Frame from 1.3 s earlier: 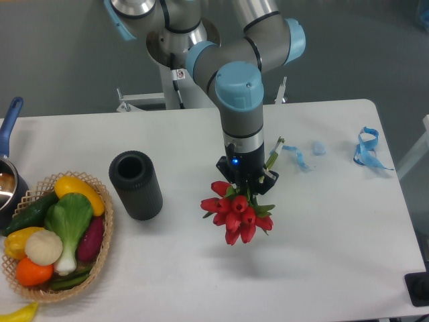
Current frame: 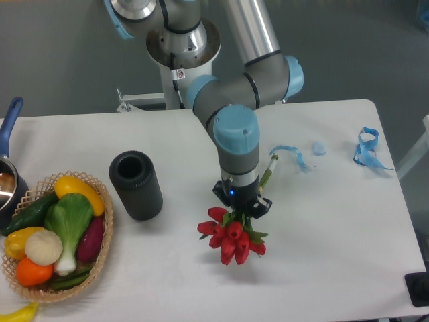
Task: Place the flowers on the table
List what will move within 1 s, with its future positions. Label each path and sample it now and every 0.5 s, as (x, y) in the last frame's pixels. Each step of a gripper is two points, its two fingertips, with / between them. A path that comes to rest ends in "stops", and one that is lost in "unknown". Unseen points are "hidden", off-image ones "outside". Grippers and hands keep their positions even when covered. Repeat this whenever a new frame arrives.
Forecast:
red tulip bouquet: (237, 226) (237, 237) (236, 242)
robot gripper: (237, 213)/(247, 217) (236, 225)/(247, 229) (228, 225)/(255, 235)

